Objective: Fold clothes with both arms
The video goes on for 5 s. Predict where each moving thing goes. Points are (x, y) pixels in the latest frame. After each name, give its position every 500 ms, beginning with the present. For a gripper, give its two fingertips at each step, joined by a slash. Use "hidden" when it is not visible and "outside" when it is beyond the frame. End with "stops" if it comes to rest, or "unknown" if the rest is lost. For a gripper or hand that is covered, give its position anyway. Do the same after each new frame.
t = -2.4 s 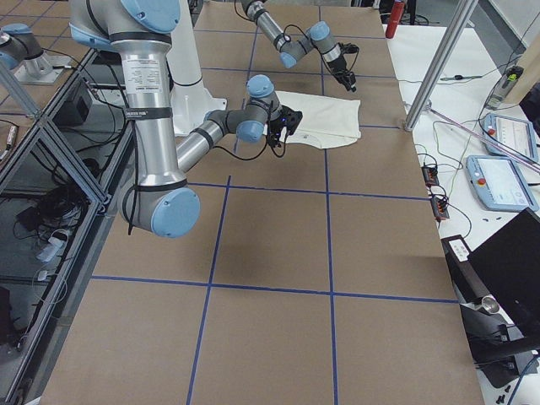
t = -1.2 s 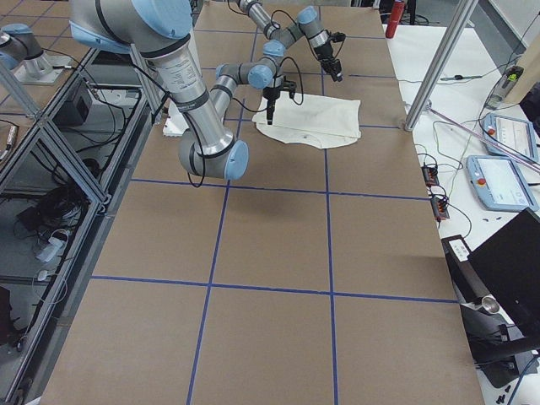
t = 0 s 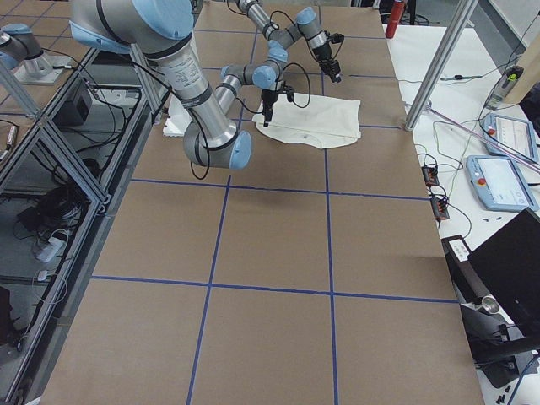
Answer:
robot's right gripper: (264, 116)/(265, 127) (261, 118)/(262, 129) (259, 127)/(261, 138) (253, 135)/(256, 147) (262, 121)/(258, 133) (267, 115)/(256, 127) (265, 117)/(254, 128) (266, 120)/(254, 131) stops

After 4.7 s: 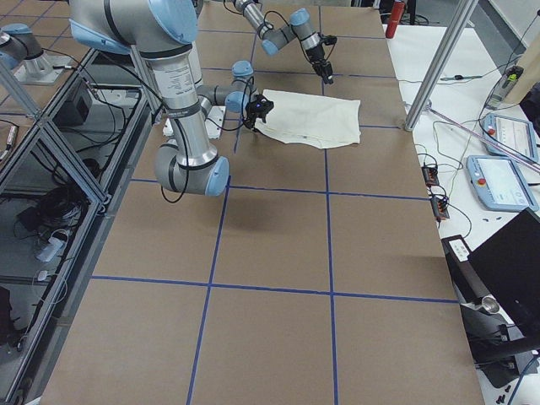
robot's left gripper: (328, 84)/(332, 84) (328, 84)/(332, 84) (327, 84)/(331, 84) (326, 84)/(330, 84) (302, 94)/(307, 94) (269, 93)/(274, 94) (256, 93)/(261, 95) (249, 96)/(255, 98) (242, 99)/(247, 102) (244, 99)/(249, 102) (247, 98)/(253, 102)
robot's right gripper: (264, 123)/(255, 132) (264, 124)/(255, 132) (262, 126)/(257, 131) (259, 126)/(259, 126) (255, 124)/(254, 124) (253, 129)/(253, 129) (254, 134)/(254, 135) stops

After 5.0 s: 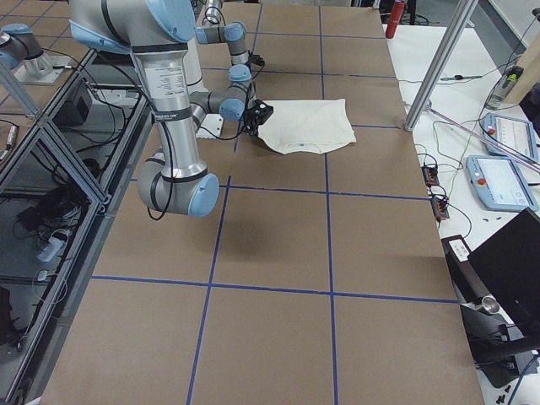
cream white shirt: (305, 126) (305, 126) (305, 126) (305, 126) (305, 126) (303, 125) (304, 124) (309, 124) (315, 125) (322, 124) (324, 124)
robot's left gripper: (247, 98)/(253, 102) (247, 100)/(252, 103) (247, 100)/(252, 104) (247, 102)/(251, 105) (248, 104)/(250, 105) (249, 103)/(250, 103) (249, 91)/(249, 91) (278, 79)/(278, 79) (300, 82)/(300, 82) (320, 88)/(320, 88) (328, 91)/(328, 91)
robot's right gripper: (256, 135)/(256, 135) (256, 136)/(256, 136) (256, 137)/(256, 137) (255, 137)/(255, 137) (255, 137)/(255, 137) (254, 138)/(254, 138) (254, 129)/(254, 129) (278, 122)/(278, 122) (312, 122)/(312, 122) (333, 125)/(333, 125) (342, 127)/(342, 127)

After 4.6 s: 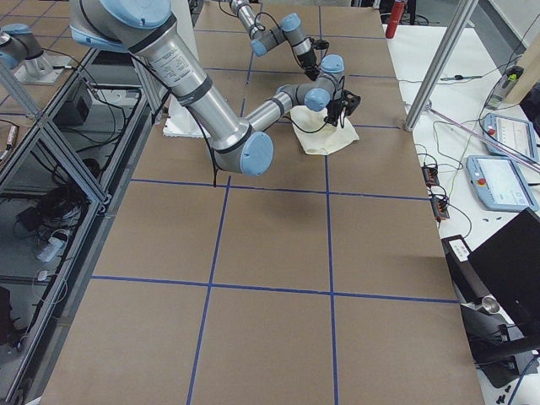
robot's left gripper: (322, 89)/(322, 89) (328, 91)/(329, 91) (330, 96)/(331, 96) (334, 93)/(337, 94) (339, 86)/(343, 87) (340, 86)/(342, 86) (338, 86)/(340, 86) (337, 87)/(339, 87) (331, 93)/(333, 93) (325, 111)/(325, 111) (332, 113)/(332, 113)
robot's right gripper: (336, 125)/(336, 126) (343, 127)/(342, 128) (345, 130)/(344, 131) (351, 123)/(347, 132) (348, 117)/(340, 133) (323, 123)/(320, 129) (331, 123)/(331, 123) (357, 126)/(357, 126) (376, 141)/(376, 141) (381, 148)/(381, 148) (377, 155)/(377, 155)

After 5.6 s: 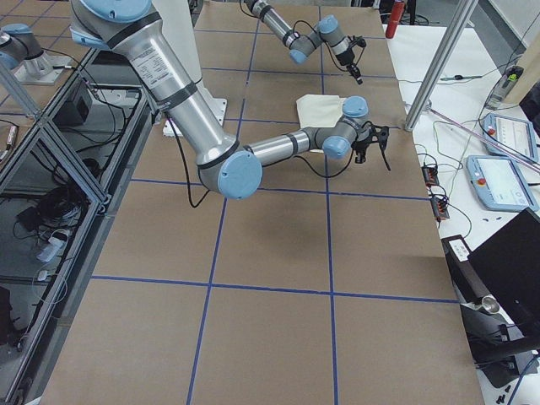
robot's left gripper: (360, 85)/(360, 85) (348, 56)/(348, 56) (334, 17)/(334, 17) outside outside/(318, 0) outside outside/(312, 0) outside/(303, 2) stops
robot's right gripper: (363, 161)/(363, 161) (344, 186)/(344, 186) (337, 238)/(337, 238) (332, 265)/(332, 265) (327, 253)/(330, 264) (315, 246)/(320, 274) (312, 246)/(317, 274) (309, 249)/(314, 277) (305, 251)/(309, 278) (304, 250)/(308, 277) (306, 243)/(311, 271)

